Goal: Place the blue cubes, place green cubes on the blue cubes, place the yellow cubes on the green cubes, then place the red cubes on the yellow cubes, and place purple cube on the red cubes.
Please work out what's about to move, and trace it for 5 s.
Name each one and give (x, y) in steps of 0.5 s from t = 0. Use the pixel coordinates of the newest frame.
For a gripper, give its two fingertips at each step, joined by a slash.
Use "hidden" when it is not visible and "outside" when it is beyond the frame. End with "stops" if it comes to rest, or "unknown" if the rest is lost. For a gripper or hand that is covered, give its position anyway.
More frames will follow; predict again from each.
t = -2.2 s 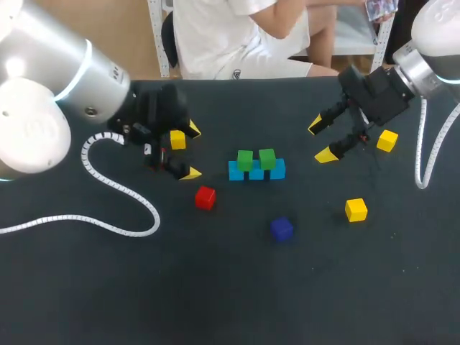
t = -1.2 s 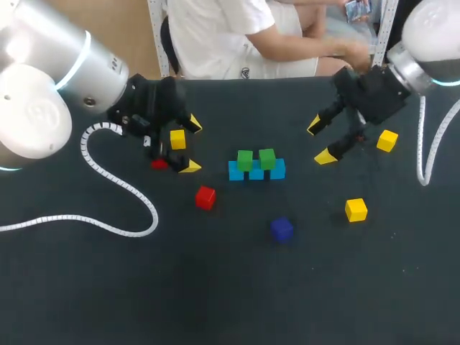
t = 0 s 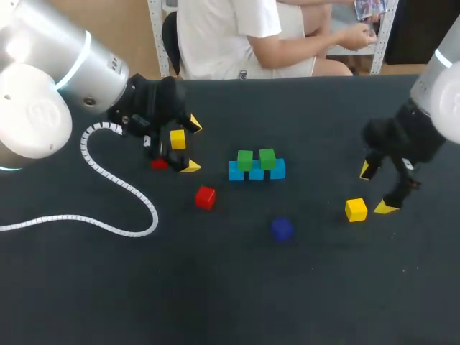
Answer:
yellow cube: (356, 210) (356, 210) (355, 208) (353, 205) (350, 201) (350, 201) (350, 201) (351, 206) (348, 197) (341, 187) (338, 188)
robot's right gripper: (379, 211)/(366, 179) (370, 219)/(359, 187) (361, 215)/(350, 184) (360, 214)/(348, 185) (357, 211)/(350, 196) (365, 220)/(350, 188) (363, 221)/(347, 189) (356, 211)/(350, 200) (353, 203)/(350, 192) (343, 190)/(340, 179) (342, 192)/(339, 181)

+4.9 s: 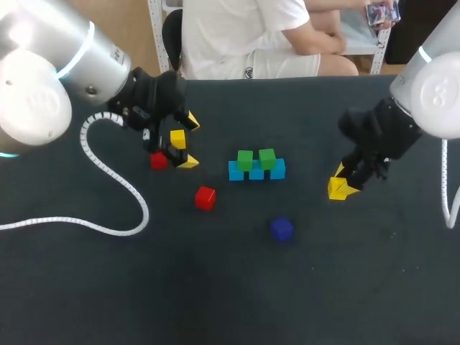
yellow cube: (338, 188) (337, 186) (327, 174) (303, 161) (298, 157) (298, 157) (296, 158) (281, 159) (268, 159) (264, 157) (261, 156)
robot's left gripper: (195, 128)/(194, 163) (191, 121)/(191, 154) stops
robot's right gripper: (341, 192)/(339, 181) (341, 189)/(339, 179) (331, 177)/(329, 166) (306, 164)/(303, 152) (303, 161)/(300, 149) (303, 161)/(300, 149) (304, 162)/(300, 150) (282, 162)/(279, 149) (267, 164)/(265, 152) (263, 160)/(261, 148) (263, 157)/(262, 146)

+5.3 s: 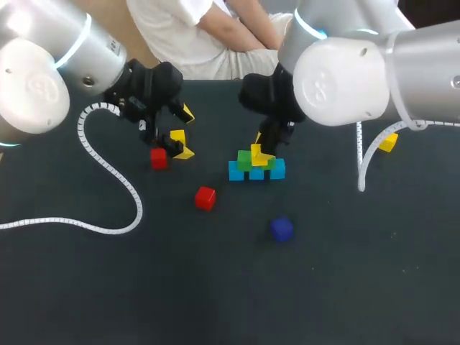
robot's right gripper: (262, 158)/(261, 147) (260, 156)/(259, 145) (259, 153)/(259, 143) (258, 155)/(258, 145) (259, 152)/(258, 142) (258, 152)/(258, 142) (258, 151)/(257, 141) (258, 157)/(257, 127) (271, 151)/(266, 119) (296, 149)/(282, 114) (317, 149)/(304, 113)

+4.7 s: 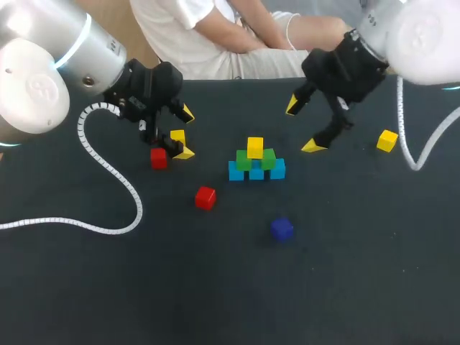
robot's right gripper: (305, 149)/(291, 114) (327, 151)/(315, 115) (349, 158)/(340, 123) (349, 161)/(340, 125) (352, 161)/(344, 126) (394, 138)/(396, 105) (413, 142)/(420, 109) (400, 145)/(408, 115) (401, 141)/(408, 113) (400, 145)/(407, 118) (395, 150)/(406, 125)

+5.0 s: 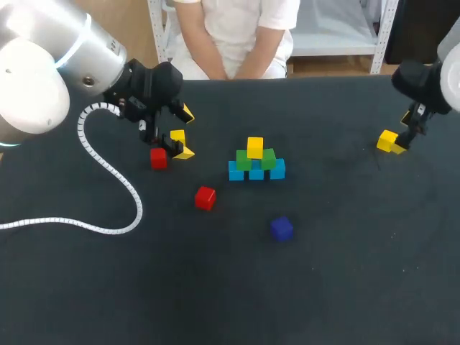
yellow cube: (387, 141) (387, 141) (387, 141) (386, 142) (386, 143) (387, 142) (387, 142) (387, 142) (386, 142) (381, 132) (373, 124)
robot's right gripper: (395, 150)/(406, 125) (394, 154)/(405, 129) (393, 156)/(403, 133) (393, 155)/(400, 137) (395, 153)/(400, 136) (387, 156)/(402, 134) (382, 155)/(398, 134) (385, 152)/(396, 139) (387, 149)/(392, 141) (382, 140)/(385, 131) (376, 131)/(375, 121)

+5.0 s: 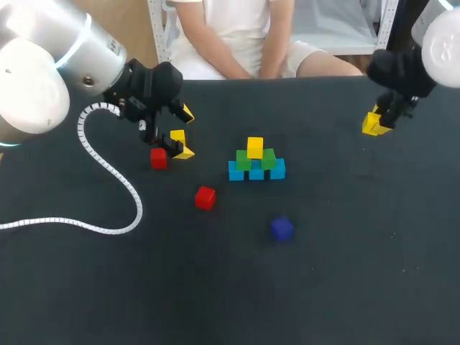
yellow cube: (373, 124) (369, 124) (369, 123) (357, 130) (338, 138) (313, 144) (299, 146) (294, 147) (288, 147) (282, 146) (280, 143)
robot's right gripper: (376, 131)/(375, 121) (373, 131)/(370, 120) (373, 130)/(370, 119) (366, 136)/(362, 125) (344, 145)/(338, 134) (318, 150)/(311, 139) (303, 149)/(297, 138) (304, 149)/(297, 139) (296, 151)/(291, 140) (286, 153)/(282, 142) (283, 149)/(279, 139)

